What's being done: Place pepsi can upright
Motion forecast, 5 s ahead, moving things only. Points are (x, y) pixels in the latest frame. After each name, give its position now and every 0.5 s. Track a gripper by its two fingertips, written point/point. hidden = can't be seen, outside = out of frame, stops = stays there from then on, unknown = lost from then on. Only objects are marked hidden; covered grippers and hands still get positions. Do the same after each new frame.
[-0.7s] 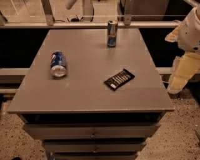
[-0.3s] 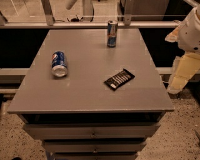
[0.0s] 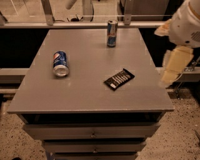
robot gripper with yellow fingers: (163, 85)/(155, 33) (133, 83)/(126, 30) (111, 80)/(108, 29) (93, 76)/(96, 29) (74, 72)/(84, 29) (63, 71)/(82, 36) (51, 69)/(79, 43) (43, 68)/(78, 48) (43, 66)/(80, 49) (42, 65)/(80, 49) (45, 64)/(78, 51)

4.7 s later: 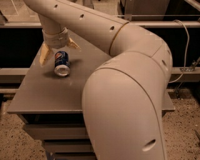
blue pepsi can: (62, 64) (62, 62) (62, 59) (61, 55) (57, 48) (51, 46) (48, 38) (47, 42) (45, 49) (48, 51) (52, 54)
robot gripper with yellow fingers: (42, 66)/(80, 50) (46, 63)/(76, 51) (50, 61)/(72, 52) (52, 57)/(68, 49) (47, 50)/(63, 41) (42, 47)/(52, 36) (38, 38)/(49, 28) (37, 42)/(48, 32) (36, 50)/(48, 38) (40, 54)/(51, 41) (44, 58)/(55, 44)

